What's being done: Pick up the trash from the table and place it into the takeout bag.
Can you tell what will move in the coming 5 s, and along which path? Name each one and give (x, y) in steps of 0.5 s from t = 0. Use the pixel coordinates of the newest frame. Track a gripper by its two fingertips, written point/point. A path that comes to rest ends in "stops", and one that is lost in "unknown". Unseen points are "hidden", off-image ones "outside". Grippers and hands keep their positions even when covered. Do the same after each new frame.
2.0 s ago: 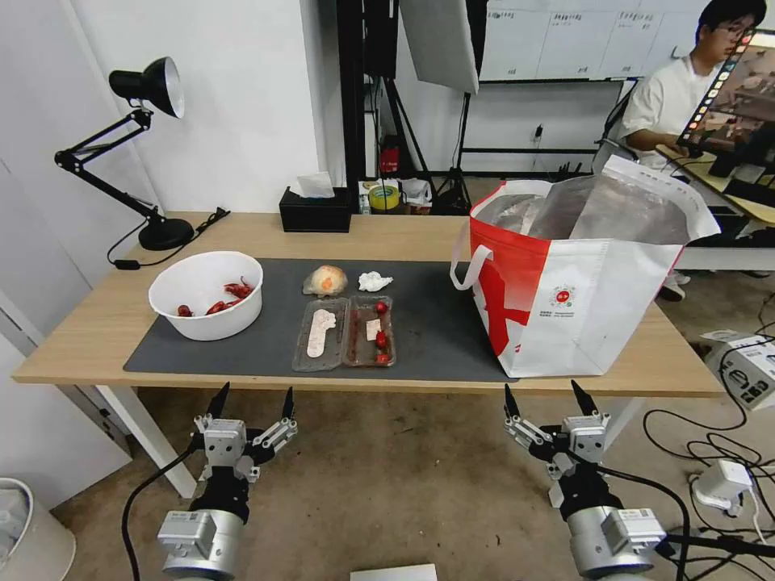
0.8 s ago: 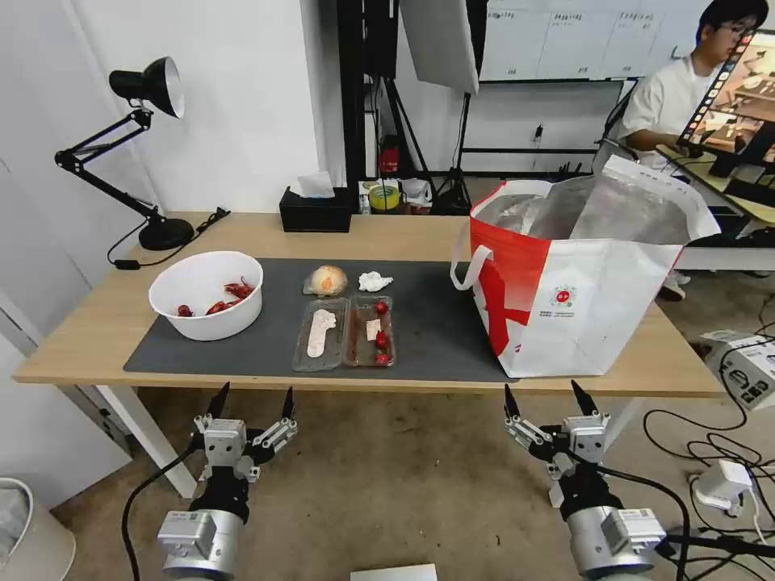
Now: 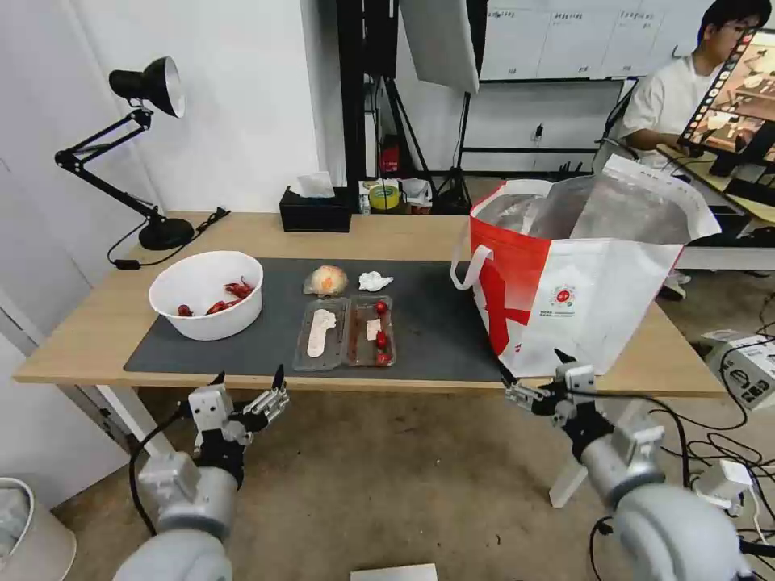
robot's left gripper: (221, 376)/(282, 367) (231, 368)/(289, 356) (238, 369)/(294, 355) (275, 378)/(316, 352) (309, 378)/(338, 342) (318, 381)/(342, 341) (328, 377)/(351, 336) (332, 377)/(354, 336) (330, 372)/(351, 331) stops
robot's right gripper: (557, 354)/(500, 365) (557, 337)/(502, 350) (554, 337)/(499, 350) (544, 340)/(491, 353) (537, 342)/(484, 355) (526, 345)/(475, 360) (527, 345)/(475, 361) (529, 346)/(477, 361) (532, 345)/(480, 359) stops

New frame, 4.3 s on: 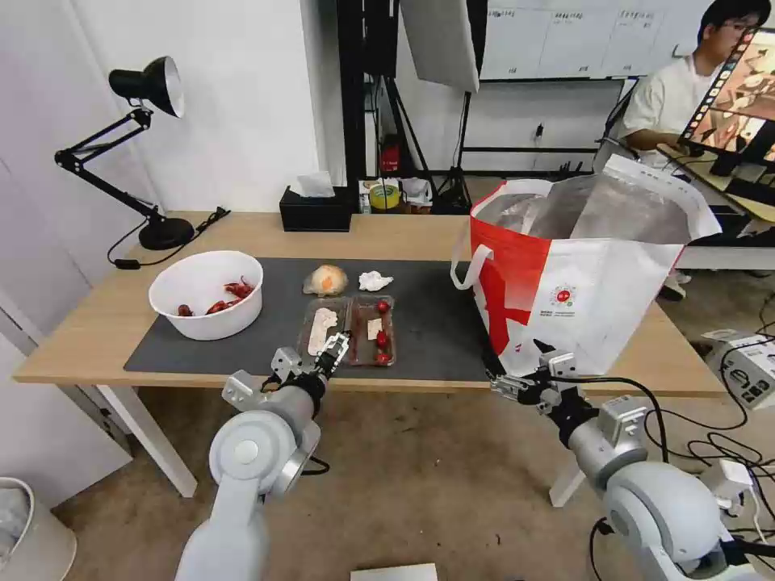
clear plastic clamshell container: (345, 333) (345, 332) (344, 330) (344, 329) (349, 327) (353, 326) (361, 327) (369, 328) stops
robot's left gripper: (330, 372)/(351, 331) (330, 373)/(351, 331) (328, 370)/(347, 328) (319, 362)/(334, 318) (313, 345)/(327, 301) (313, 335)/(327, 292) (340, 331)/(354, 288) (363, 326)/(381, 285) (330, 306)/(367, 283) (328, 306)/(357, 315) (358, 321)/(362, 322)
robot's right gripper: (536, 343)/(483, 358) (535, 344)/(483, 359) (535, 347)/(483, 361) (533, 348)/(481, 362) (532, 348)/(480, 362) (533, 347)/(481, 361) (537, 349)/(484, 362) (547, 351)/(493, 364) (549, 355)/(494, 368) (536, 347)/(483, 361) (485, 359)/(441, 364)

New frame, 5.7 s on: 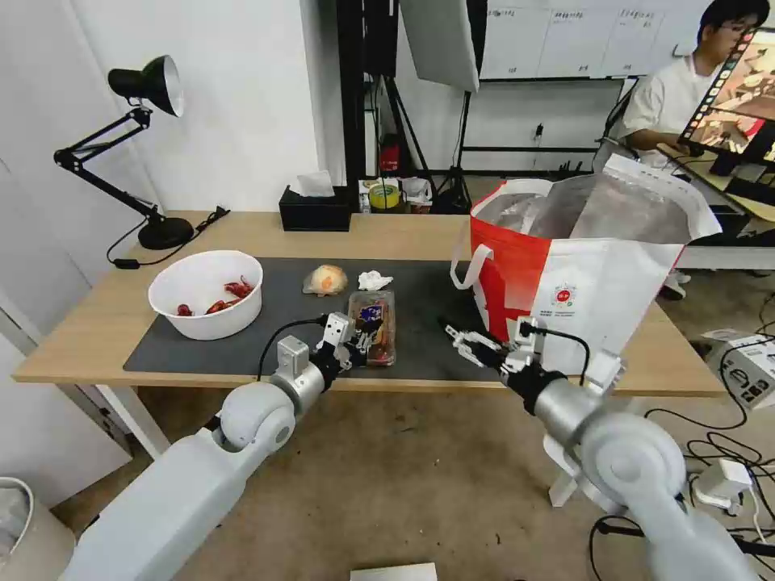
robot's left gripper: (381, 321)/(381, 321) (379, 324)/(379, 324) (375, 326)/(376, 326) (373, 329)/(374, 329) (371, 332)/(371, 332) stops
robot's right gripper: (473, 331)/(438, 320) (456, 308)/(424, 289) (443, 310)/(410, 290) (430, 313)/(395, 292) (418, 310)/(383, 290) (403, 319)/(368, 298) (395, 321)/(360, 301) (387, 325)/(352, 304) (384, 327)/(350, 305) (381, 322)/(351, 305) (374, 323)/(360, 315)

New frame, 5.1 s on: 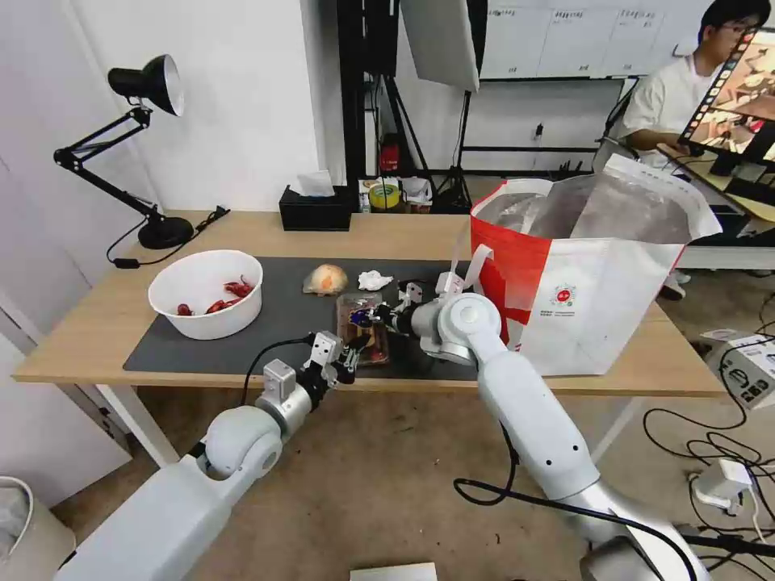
clear plastic clamshell container: (362, 328) (362, 328) (373, 317) (387, 275) (434, 213) (524, 175) (577, 162) (576, 187) (563, 207) hidden hidden
robot's left gripper: (369, 336)/(369, 336) (356, 337)/(356, 337) (333, 344)/(333, 344) (308, 355)/(321, 359) (266, 353)/(308, 364) (257, 357)/(308, 370) (264, 351)/(316, 365) (271, 351)/(323, 366) (275, 353)/(326, 368) (275, 353)/(327, 369) (270, 348)/(323, 363)
robot's right gripper: (372, 322)/(363, 316) (372, 315)/(372, 315) (383, 305)/(383, 305) (391, 268)/(390, 267) (438, 170)/(437, 170) (564, 114)/(564, 114) (616, 135)/(616, 135) (602, 168)/(602, 168) (585, 189)/(585, 189) (582, 201)/(570, 189) (582, 189)/(548, 165)

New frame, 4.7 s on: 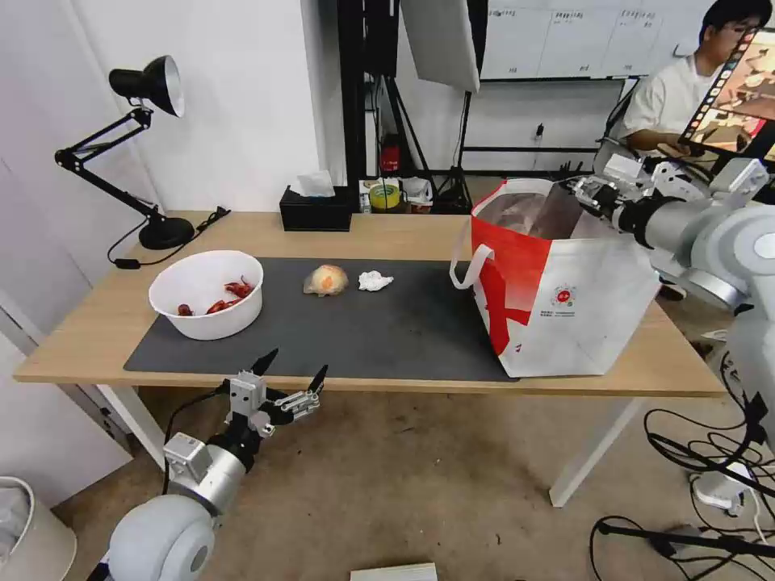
robot's left gripper: (275, 353)/(327, 368) (268, 347)/(320, 361) (246, 340)/(300, 353) (229, 345)/(284, 357) (220, 365)/(273, 376) (216, 375)/(268, 386) stops
robot's right gripper: (584, 203)/(564, 184) (571, 178)/(528, 160) (514, 225)/(463, 244) (500, 316)/(450, 336) (514, 347)/(465, 362) (504, 369)/(457, 382) (506, 381)/(457, 389) (509, 379)/(460, 386) (495, 352)/(447, 360) (445, 316)/(402, 326) (423, 292)/(379, 299)

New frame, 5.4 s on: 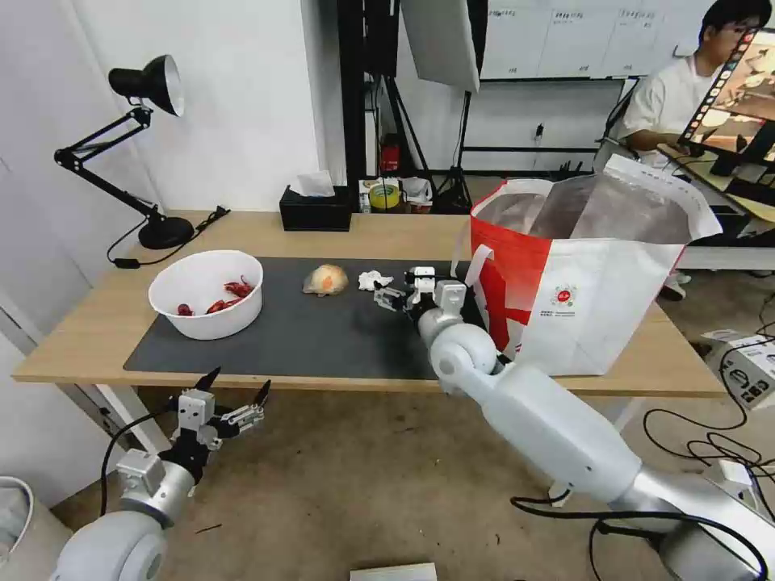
crumpled white tissue: (374, 281) (374, 281) (374, 281) (374, 281) (374, 281) (374, 281) (374, 281) (374, 281) (378, 281) (379, 281) (377, 254)
robot's right gripper: (419, 284)/(376, 285) (410, 275)/(369, 274) (408, 267)/(367, 267) (403, 266)/(362, 267) (399, 272)/(360, 275) (395, 273)/(356, 277) (395, 274)/(356, 277) (392, 275)/(363, 278) (376, 278)/(367, 279) (372, 280)/(372, 280) (365, 243)/(365, 243)

